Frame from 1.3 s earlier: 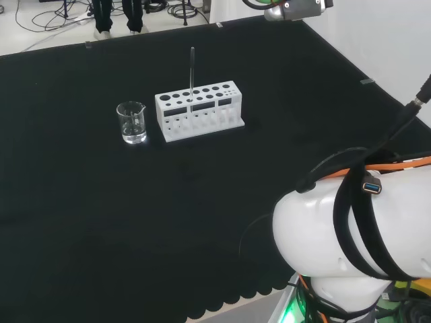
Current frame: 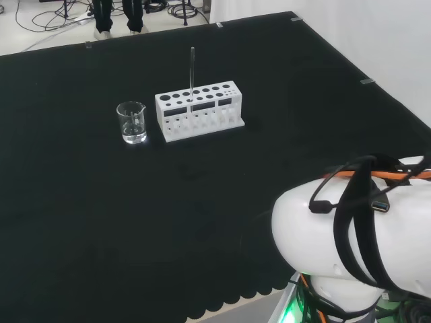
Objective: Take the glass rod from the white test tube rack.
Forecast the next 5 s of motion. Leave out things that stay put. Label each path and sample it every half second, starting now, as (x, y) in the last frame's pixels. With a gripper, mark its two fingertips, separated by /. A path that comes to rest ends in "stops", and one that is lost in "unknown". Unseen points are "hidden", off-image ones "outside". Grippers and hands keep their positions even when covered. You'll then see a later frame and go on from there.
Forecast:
robot gripper: outside outside outside outside (181, 13)/(201, 9) (171, 28)/(190, 20) (164, 43)/(181, 36) (169, 50)/(185, 43) (175, 57)/(189, 50) (181, 63)/(193, 57) (186, 64)/(191, 58)

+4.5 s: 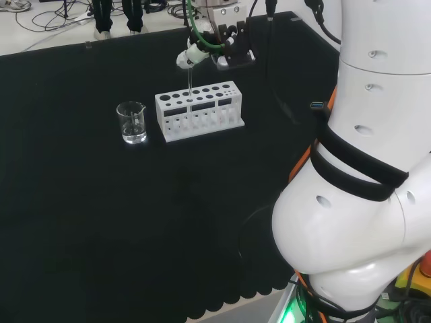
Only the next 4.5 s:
clear glass rod: (191, 88) (190, 88) (190, 88) (187, 87) (188, 87) (189, 74) (191, 64) (194, 55) (192, 55) (189, 56)
robot gripper: (181, 63)/(193, 57) (186, 64)/(191, 58) (190, 66)/(189, 59) (187, 65)/(185, 58) (186, 65)/(186, 58) (187, 49)/(189, 43) (190, 39)/(192, 33) (193, 29)/(195, 24) (190, 27)/(193, 22) (187, 25)/(191, 20)

